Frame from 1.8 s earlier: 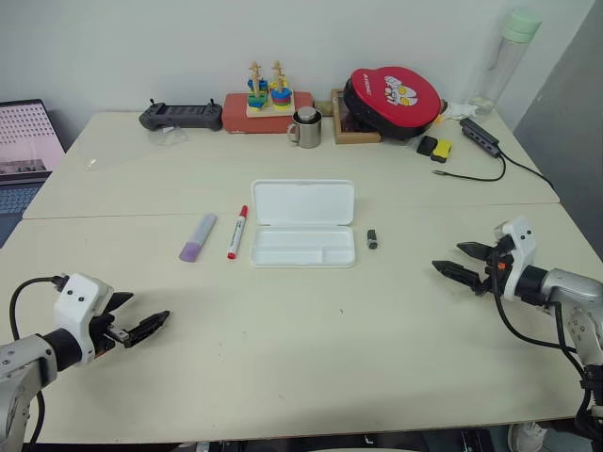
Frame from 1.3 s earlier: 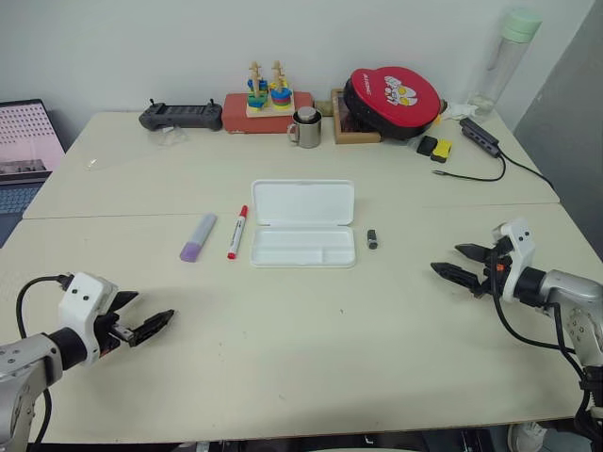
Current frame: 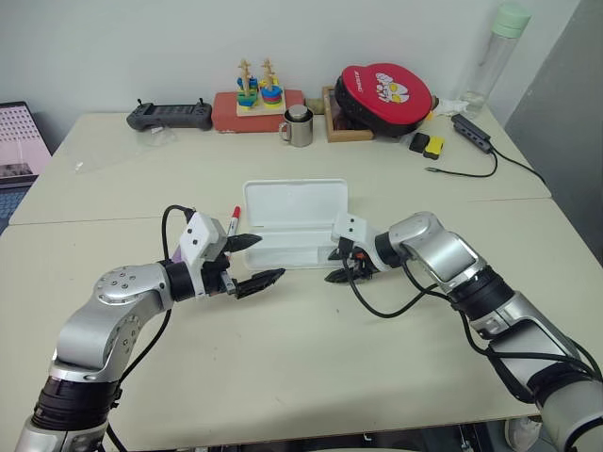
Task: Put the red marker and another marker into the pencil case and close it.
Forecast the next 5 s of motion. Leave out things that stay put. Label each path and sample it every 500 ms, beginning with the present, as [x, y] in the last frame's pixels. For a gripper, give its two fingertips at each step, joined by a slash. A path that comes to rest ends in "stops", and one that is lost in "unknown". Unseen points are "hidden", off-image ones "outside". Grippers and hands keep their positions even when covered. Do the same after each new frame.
white plastic pencil case: [301, 224] [305, 225] [301, 248] [297, 262] [297, 259] [297, 254] [299, 250] [300, 249] [299, 256] [299, 261] [299, 261]
red marker: [230, 234] [230, 234] [230, 234] [230, 234] [230, 234] [230, 234] [228, 232] [234, 221] [269, 248] [293, 267] [294, 270]
left gripper: [263, 238]/[285, 269] [257, 238]/[281, 269] [218, 248]/[247, 272] [184, 254]/[218, 268] [199, 249]/[233, 260] [213, 245]/[246, 257] [219, 242]/[240, 249] [225, 231]/[236, 235] [254, 250]/[260, 259] [277, 263]/[280, 275] [280, 257]/[284, 281]
right gripper: [327, 259]/[324, 280] [327, 265]/[325, 274] [327, 287]/[327, 296] [309, 262]/[307, 294] [303, 221]/[295, 264] [314, 207]/[302, 247] [317, 203]/[306, 243] [322, 197]/[310, 238] [329, 194]/[317, 237] [332, 196]/[321, 240] [334, 199]/[322, 243]

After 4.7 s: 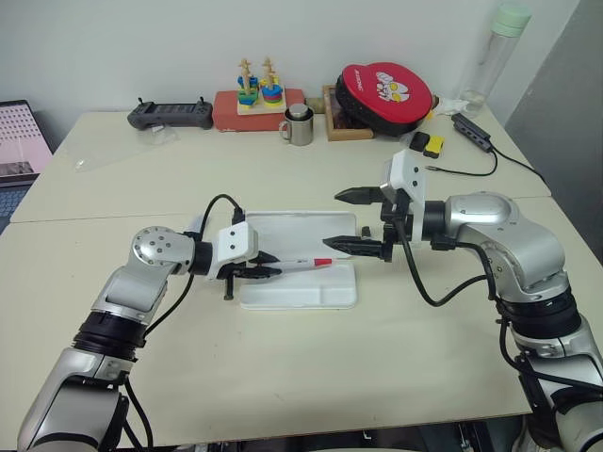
purple highlighter: [190, 239] [190, 239] [190, 239] [190, 239] [188, 237] [183, 237] [265, 189] [274, 254] [279, 293] stops
left gripper: [280, 261]/[283, 272] [281, 255]/[285, 287] [191, 186]/[227, 204] [168, 231]/[204, 236] [176, 242]/[199, 245] [172, 244]/[190, 245] [248, 193]/[265, 206] [260, 250]/[268, 267] [274, 277]/[276, 299] [295, 242]/[306, 271] [316, 206]/[336, 244]
right gripper: [334, 197]/[322, 241] [334, 201]/[322, 244] [325, 181]/[313, 225] [304, 170]/[291, 218] [304, 169]/[291, 218] [307, 169]/[294, 218] [333, 181]/[326, 230] [335, 212]/[328, 260] [340, 230]/[331, 275] [359, 226]/[344, 259] [379, 221]/[357, 242]

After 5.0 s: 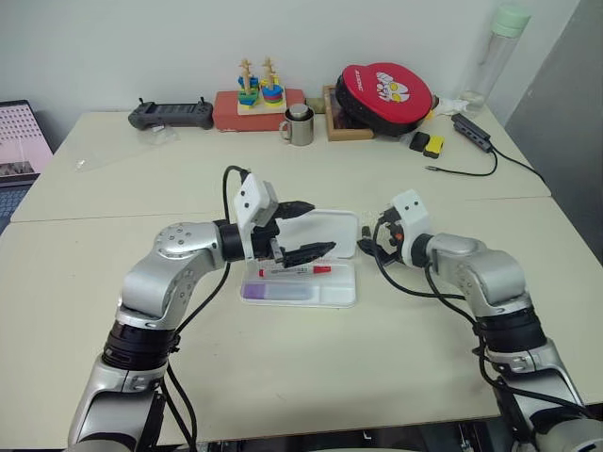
white plastic pencil case: [299, 261] [299, 261] [299, 261] [300, 258] [301, 258] [301, 258] [299, 258] [296, 260] [296, 275] [295, 284] [297, 284]
small dark eraser: [366, 237] [366, 237] [398, 216] [339, 251] [330, 281] [335, 290] [336, 292] [334, 293] [333, 298] hidden hidden
left gripper: [316, 206]/[336, 244] [327, 202]/[348, 241] [333, 199]/[353, 238] [292, 228]/[309, 268] [278, 251]/[292, 294] [275, 252]/[289, 295] [261, 227]/[282, 262] [250, 227]/[275, 259] [246, 242]/[267, 277] [247, 259]/[266, 298] [221, 232]/[250, 254]
right gripper: [379, 221]/[357, 242] [366, 226]/[357, 240] [396, 209]/[391, 225] [331, 244]/[328, 253] [319, 275]/[318, 282] [322, 266]/[314, 299] [334, 189]/[326, 204] [328, 195]/[324, 200] [318, 235]/[315, 240] [316, 272]/[314, 277] [334, 225]/[331, 235]

